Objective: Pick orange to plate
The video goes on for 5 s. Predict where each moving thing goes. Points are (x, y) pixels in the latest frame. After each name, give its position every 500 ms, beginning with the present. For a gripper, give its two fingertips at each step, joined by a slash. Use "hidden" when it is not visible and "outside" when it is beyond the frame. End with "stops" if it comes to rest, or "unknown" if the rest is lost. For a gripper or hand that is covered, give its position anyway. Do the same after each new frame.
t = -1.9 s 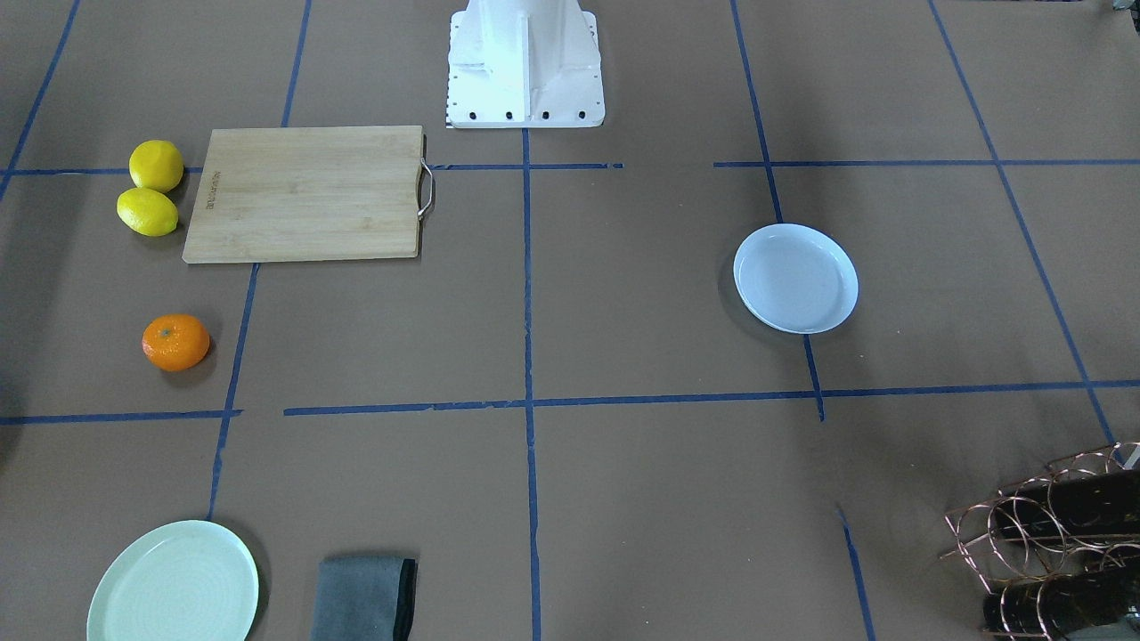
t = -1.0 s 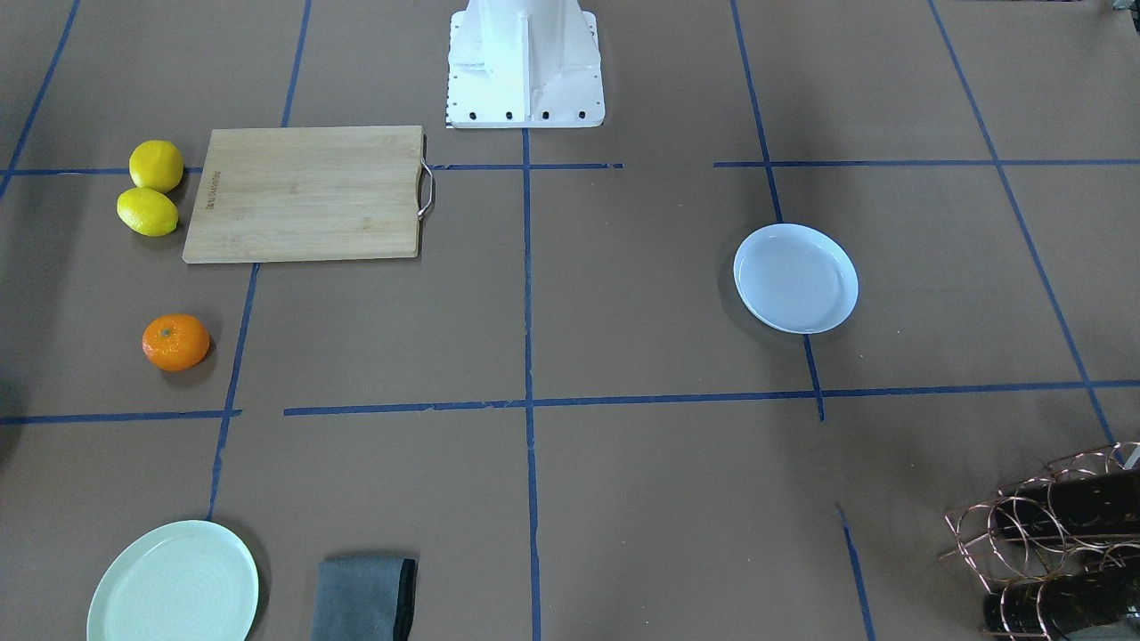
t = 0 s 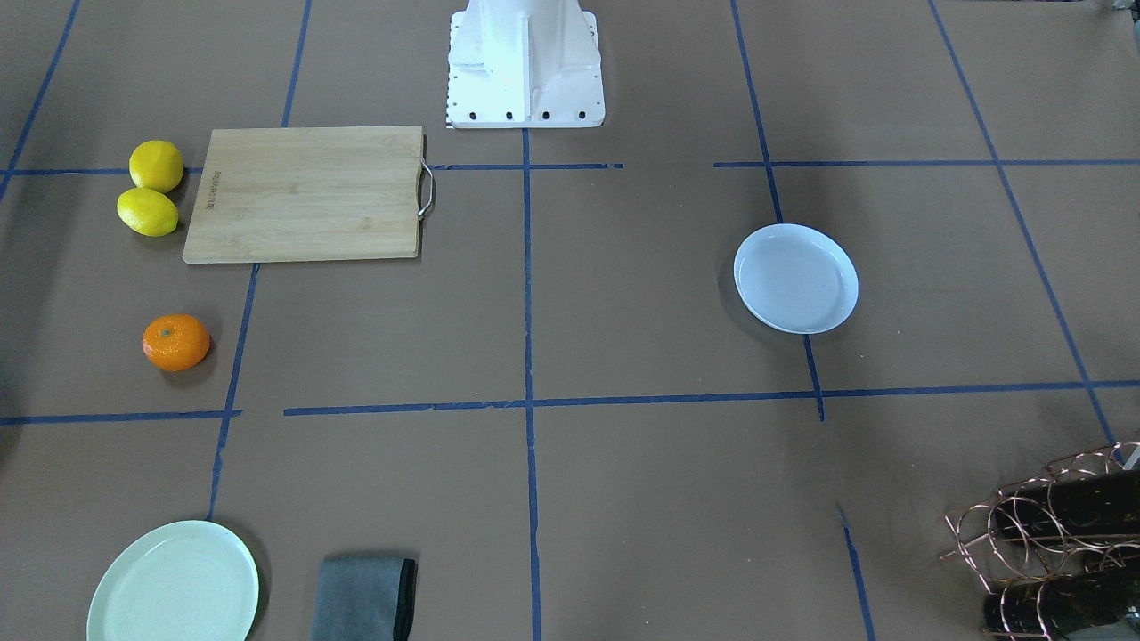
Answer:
pale blue plate: (796, 278) (796, 278) (796, 278) (796, 278) (795, 278) (787, 281) (727, 278) (629, 309) (540, 343) (530, 341) (528, 341)
robot's left gripper: outside (1058, 276)/(992, 249) (953, 278)/(911, 269) (880, 280)/(851, 277) (861, 285)/(834, 283) (841, 285)/(840, 284) (798, 274)/(797, 274) (677, 330)/(675, 330) (604, 354)/(603, 354) (590, 348)/(589, 348) (594, 346)/(574, 340)

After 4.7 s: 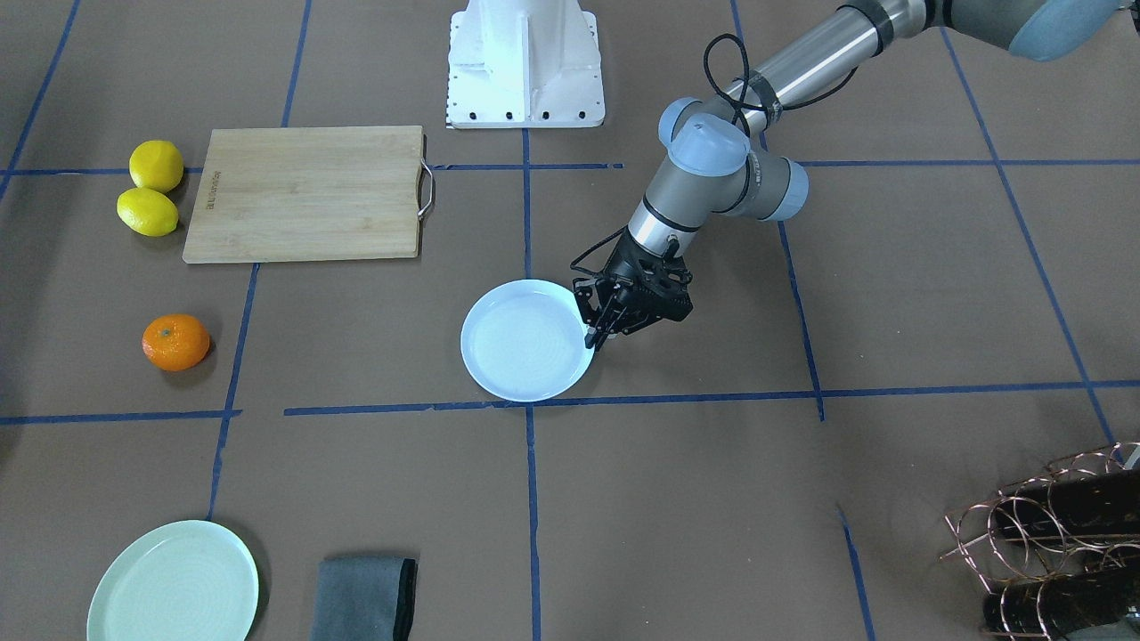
orange: (176, 342) (176, 342) (176, 342) (176, 342) (176, 342) (176, 342) (176, 342) (176, 342) (176, 342) (176, 342) (221, 344)
robot's left gripper: (590, 347)/(587, 347) (599, 345)/(569, 337) (664, 341)/(601, 319) (886, 297)/(813, 268) (1097, 255)/(1031, 237) outside/(1127, 212) outside outside stops
robot's right gripper: outside outside outside outside outside (3, 265)/outside (114, 294)/(34, 322) (187, 326)/(115, 349) (203, 335)/(134, 358) (210, 337)/(143, 359) (214, 338)/(153, 358)

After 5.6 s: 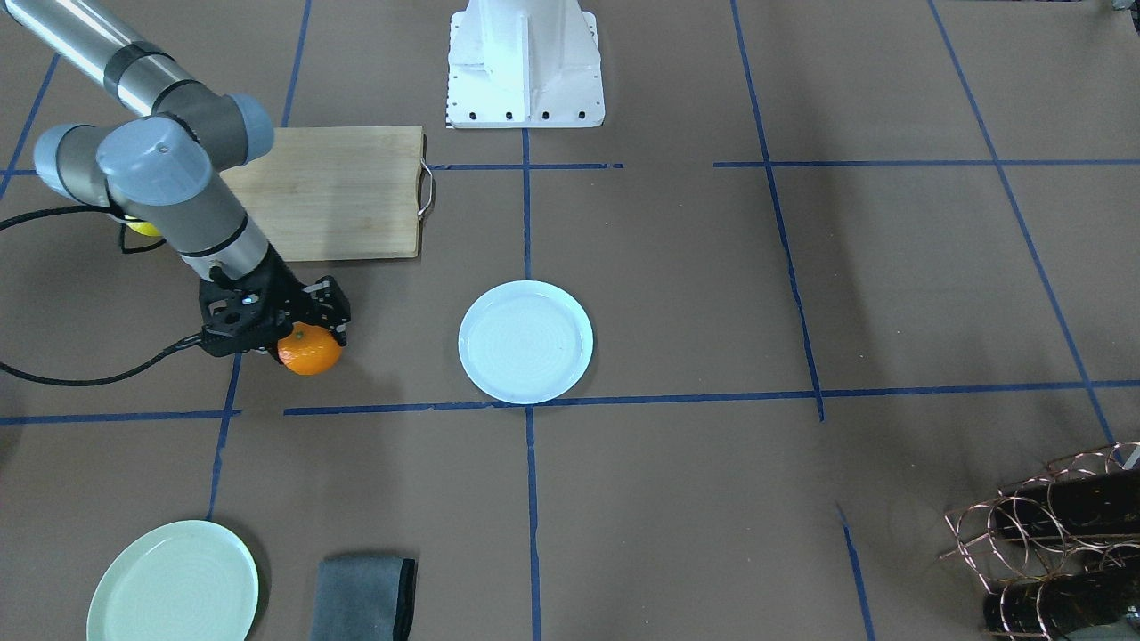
orange: (308, 347) (396, 341) (484, 334) (527, 331) stops
robot's right gripper: (340, 345)/(286, 360) (496, 341)/(442, 347) (548, 335)/(497, 338) (556, 336)/(505, 338) (556, 343)/(491, 347) (421, 367)/(343, 381) (148, 388)/(55, 420) outside outside outside outside

